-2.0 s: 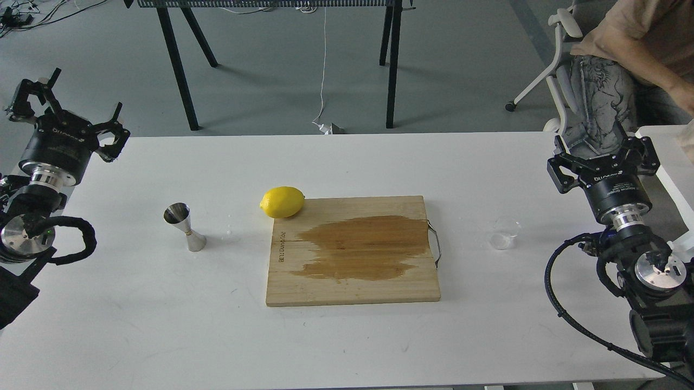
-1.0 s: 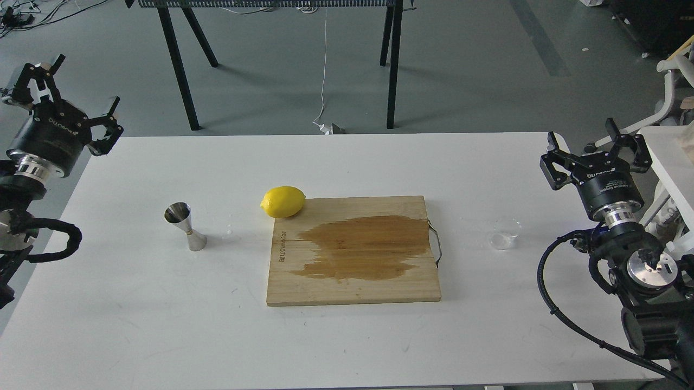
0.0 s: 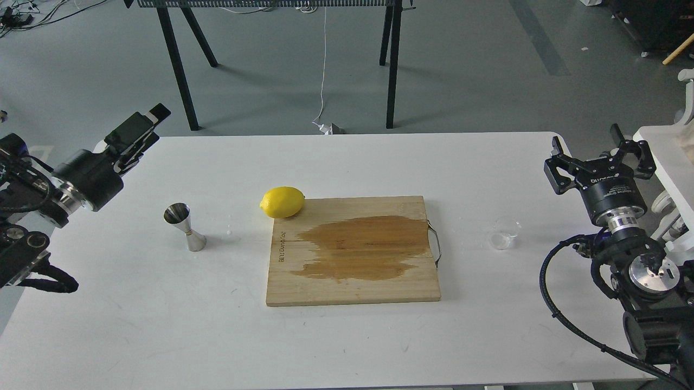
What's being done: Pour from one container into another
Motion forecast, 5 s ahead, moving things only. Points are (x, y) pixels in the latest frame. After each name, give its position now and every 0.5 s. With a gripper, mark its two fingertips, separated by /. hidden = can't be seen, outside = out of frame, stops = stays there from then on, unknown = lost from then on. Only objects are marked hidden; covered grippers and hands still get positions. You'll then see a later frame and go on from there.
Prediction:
robot's left gripper: (168, 108)/(157, 131) (147, 131)/(126, 144) (173, 191)/(142, 190) (177, 245)/(143, 237) (184, 254)/(149, 248) (203, 242)/(170, 236) (212, 238)/(179, 232) (217, 234)/(184, 228) (213, 227)/(182, 223) (210, 224)/(186, 221) (204, 225)/(190, 223)
robot's right gripper: (614, 126)/(560, 137) (615, 130)/(561, 140) (615, 134)/(561, 145) (615, 137)/(561, 147) (615, 136)/(561, 146) (615, 136)/(561, 146) (620, 135)/(566, 144) stops

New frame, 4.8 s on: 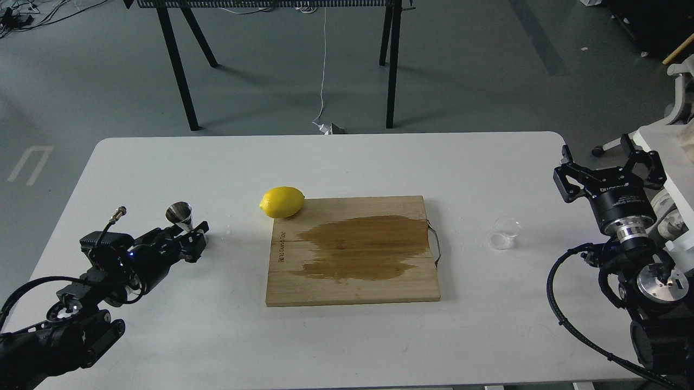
steel jigger: (186, 226) (184, 222) (182, 218) (224, 192) (300, 172) (373, 157) (354, 200) (351, 207) (351, 217) (353, 225) (354, 225)
robot's left gripper: (207, 226)/(190, 224) (196, 225)/(194, 225) (194, 219)/(192, 219) (192, 169)/(191, 169) (280, 120)/(278, 119) (388, 162)/(387, 161) (365, 205)/(363, 204) (364, 216)/(358, 211) (366, 224)/(353, 215) (370, 232)/(347, 214) (373, 239)/(349, 220)

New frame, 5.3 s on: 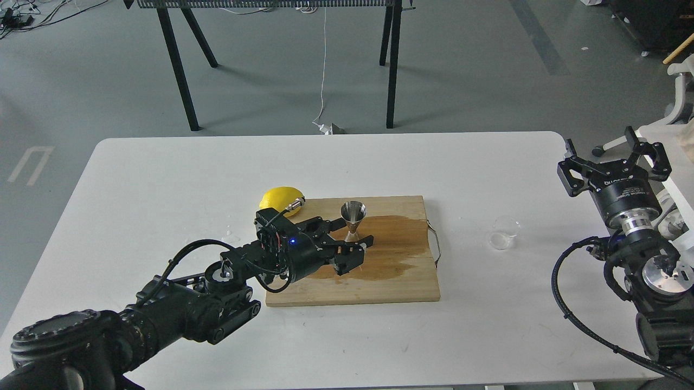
robot's left gripper: (372, 242)/(348, 224) (371, 245)/(347, 227) (363, 247)/(339, 230) (345, 245)/(321, 228) (308, 228)/(284, 213) (254, 183)/(239, 194) (176, 83)/(198, 120) (134, 64)/(168, 102) (138, 66)/(172, 104) stops
robot's right gripper: (628, 129)/(573, 140) (628, 129)/(573, 140) (629, 129)/(573, 140) (628, 129)/(573, 140) (629, 129)/(574, 140) (631, 137)/(574, 148) (649, 205)/(593, 210) (581, 218)/(535, 225) (532, 235)/(491, 246) (523, 233)/(483, 243) (513, 230)/(482, 238)

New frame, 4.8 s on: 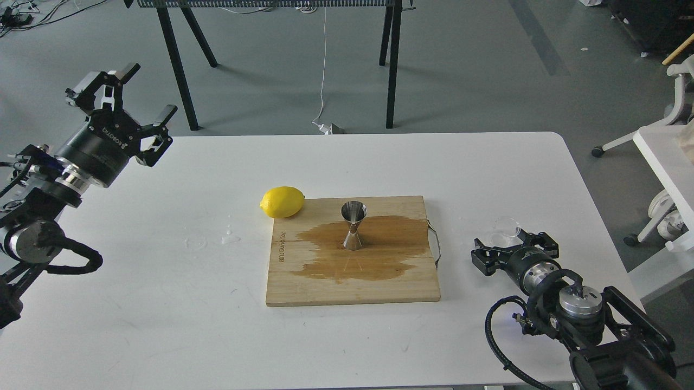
small clear glass cup: (504, 233) (501, 232) (499, 232) (470, 200) (418, 171) (356, 177) (360, 176) (371, 181) (363, 187) stops
robot's right gripper: (517, 231)/(481, 239) (509, 228)/(485, 234) (504, 228)/(488, 232) (477, 202)/(462, 209) (419, 152)/(407, 165) (349, 156)/(344, 173) (363, 156)/(358, 173) (376, 159)/(373, 176) (360, 165)/(361, 181) (362, 168)/(364, 182) (355, 167)/(358, 181)

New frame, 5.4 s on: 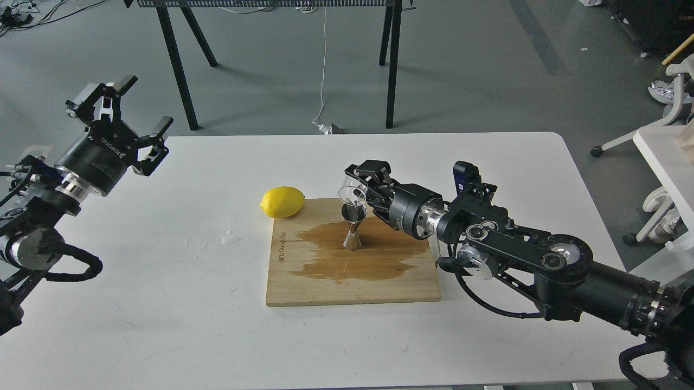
small clear glass cup: (354, 191) (351, 191) (349, 191) (348, 192) (348, 191) (374, 167) (489, 171) (538, 204) (528, 228) (515, 229) (512, 229)
robot's right gripper: (350, 171)/(355, 184) (345, 174)/(352, 186) (342, 172)/(350, 183) (339, 173)/(349, 183) (339, 175)/(349, 184) (365, 147)/(369, 161) (506, 131)/(490, 142) (550, 209)/(533, 210) (534, 226)/(517, 227) (525, 225)/(503, 226) (526, 225)/(498, 228)

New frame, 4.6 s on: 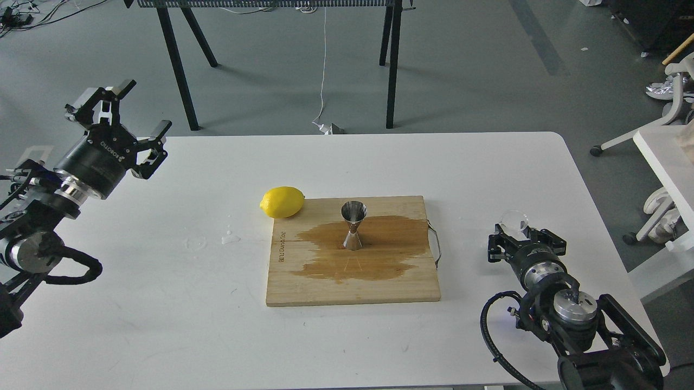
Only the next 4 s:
robot's right gripper: (524, 224)/(500, 226) (527, 226)/(497, 229) (532, 226)/(494, 230) (534, 227)/(492, 231) (534, 227)/(492, 231) (533, 228)/(491, 232) (530, 227)/(489, 231) stops

